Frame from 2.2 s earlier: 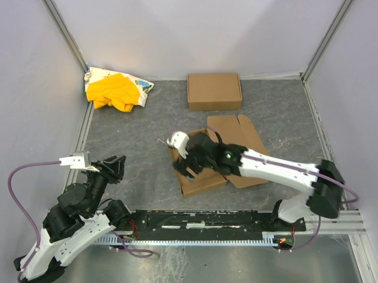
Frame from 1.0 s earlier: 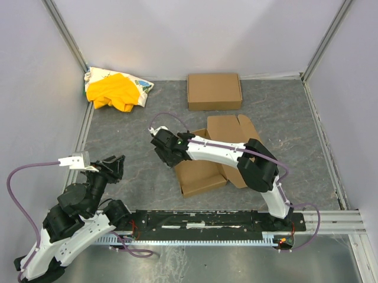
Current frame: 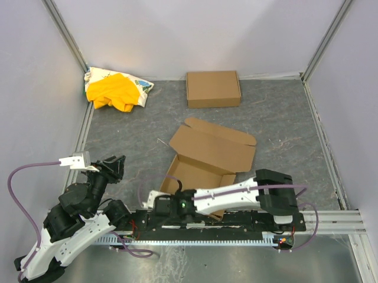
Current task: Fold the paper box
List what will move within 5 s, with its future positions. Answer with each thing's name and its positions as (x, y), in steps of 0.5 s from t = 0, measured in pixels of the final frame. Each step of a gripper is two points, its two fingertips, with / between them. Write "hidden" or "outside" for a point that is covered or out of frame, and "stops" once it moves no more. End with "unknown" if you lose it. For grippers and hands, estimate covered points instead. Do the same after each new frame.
open cardboard box with lid flaps: (208, 165) (206, 156) (201, 156) (198, 156) (198, 156) (198, 156) (195, 156) (199, 154) (203, 153) (201, 151) (200, 151)
robot's left gripper: (115, 156)/(124, 155) (120, 155)/(129, 154) (138, 143)/(159, 145) (152, 119)/(169, 118) (141, 128)/(154, 124) (134, 135)/(147, 131) (133, 135)/(146, 131) (134, 135)/(146, 131) stops
robot's right gripper: (184, 205)/(184, 205) (200, 198)/(200, 198) (201, 199)/(201, 190) (214, 162)/(228, 150) (227, 145)/(243, 144) (225, 174)/(235, 173) (232, 171)/(232, 171) (234, 169)/(243, 167) (232, 167)/(239, 165) (228, 163)/(242, 162) (237, 148)/(254, 150)

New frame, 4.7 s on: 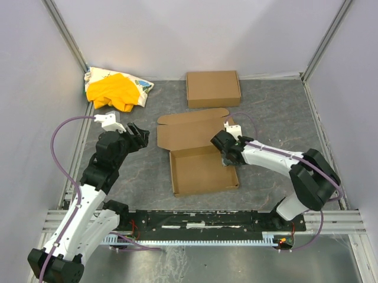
open cardboard box with lid flaps: (200, 151) (200, 151) (201, 150) (201, 150) (199, 151) (198, 153) (197, 151) (200, 151) (206, 149) (208, 146) (202, 149)
robot's left gripper: (133, 135)/(147, 131) (135, 140)/(152, 135) (143, 141)/(157, 137) (153, 144)/(162, 141) (161, 135)/(163, 134) (164, 136)/(166, 136) (165, 131)/(165, 131) (167, 133)/(167, 133) (157, 137)/(165, 137) (146, 121)/(164, 122) (172, 104)/(193, 118)
robot's right gripper: (230, 161)/(245, 160) (237, 132)/(255, 134) (231, 125)/(244, 128) (230, 129)/(237, 130) (229, 127)/(229, 127) (229, 130)/(229, 130) (230, 133)/(230, 133) (235, 140)/(235, 140) (242, 145)/(242, 145) (248, 146)/(248, 146) (239, 147)/(239, 147)

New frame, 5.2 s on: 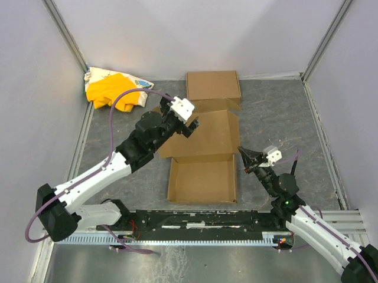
open cardboard box with lid flaps: (200, 150) (197, 151) (196, 153) (196, 156) (199, 154) (204, 134) (206, 158) (206, 159) (206, 159) (208, 156) (210, 157)
robot's left gripper: (177, 99)/(196, 115) (179, 85)/(191, 107) (179, 98)/(188, 118) (185, 113)/(186, 115) (184, 116)/(184, 116) (187, 113)/(187, 113) (198, 127)/(198, 127) (197, 128)/(197, 128) (197, 128)/(197, 128) (175, 107)/(190, 128) (149, 116)/(169, 125)
robot's right gripper: (238, 147)/(238, 147) (237, 149)/(237, 149) (235, 150)/(235, 150) (235, 151)/(235, 151) (231, 153)/(238, 149) (227, 146)/(245, 137) (241, 145)/(260, 142) (237, 148)/(254, 144) (239, 138)/(242, 137) (243, 134)/(243, 134) (245, 138)/(245, 138)

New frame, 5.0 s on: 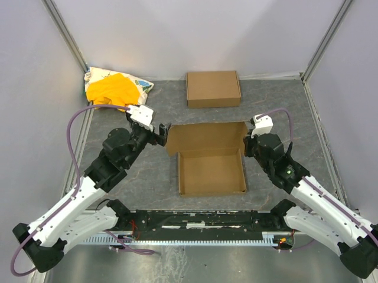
open cardboard box with lid flaps: (210, 157) (209, 157) (208, 158) (208, 160) (207, 164) (205, 167) (194, 171) stops
robot's left gripper: (149, 113)/(170, 123) (149, 133)/(166, 139) (165, 139)/(174, 142) (172, 143)/(175, 144) (173, 152)/(174, 153) (172, 157)/(173, 157) (171, 164)/(171, 165) (167, 165)/(168, 165) (166, 166)/(167, 166) (160, 158)/(161, 159) (158, 157)/(159, 157)
robot's right gripper: (245, 138)/(245, 138) (245, 139)/(245, 139) (243, 141)/(243, 141) (240, 141)/(240, 141) (243, 148)/(243, 148) (240, 151)/(240, 151) (232, 169)/(237, 168) (238, 171)/(245, 170) (241, 158)/(251, 155) (242, 161)/(252, 159) (236, 174)/(246, 170)

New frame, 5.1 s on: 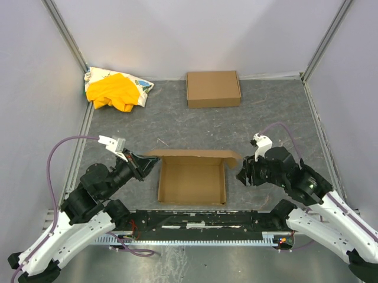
open cardboard box with lid flaps: (193, 174) (191, 169) (192, 169) (192, 168) (191, 167) (191, 166) (191, 167) (191, 168) (192, 174) (191, 169) (192, 167)
robot's left gripper: (158, 156)/(159, 157) (158, 156)/(159, 156) (155, 149)/(158, 150) (153, 132)/(158, 135) (165, 122)/(170, 125) (168, 113)/(173, 115) (174, 108)/(180, 110) (176, 111)/(181, 113) (175, 115)/(180, 118) (149, 118)/(158, 121) (136, 130)/(146, 131)
robot's right gripper: (235, 175)/(246, 171) (227, 168)/(237, 165) (224, 160)/(234, 157) (226, 160)/(230, 159) (222, 160)/(228, 158) (220, 161)/(226, 159) (219, 162)/(224, 160) (217, 166)/(226, 162) (223, 169)/(235, 163) (225, 164)/(236, 160) (224, 155)/(228, 153)

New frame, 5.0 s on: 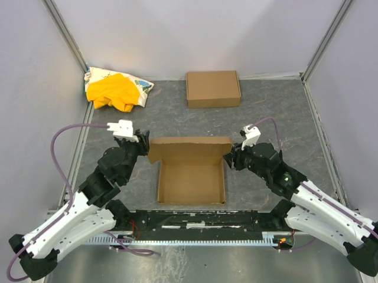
open cardboard box with lid flaps: (191, 168) (202, 159) (207, 155) (210, 156) (206, 157) (204, 160) (203, 161) (203, 152) (203, 158) stops
robot's left gripper: (138, 129)/(148, 130) (135, 137)/(151, 138) (141, 131)/(154, 130) (144, 129)/(152, 127) (162, 127)/(169, 126) (167, 138)/(172, 139) (164, 140)/(168, 140) (162, 140)/(167, 140) (164, 132)/(168, 132) (146, 108)/(152, 106) (154, 133)/(156, 132)
robot's right gripper: (223, 155)/(230, 152) (240, 147)/(241, 147) (245, 140)/(245, 140) (246, 140)/(247, 140) (242, 145)/(243, 144) (238, 148)/(239, 148) (231, 155)/(244, 150) (255, 156)/(262, 155) (241, 139)/(257, 141) (253, 134)/(257, 136) (245, 148)/(245, 148)

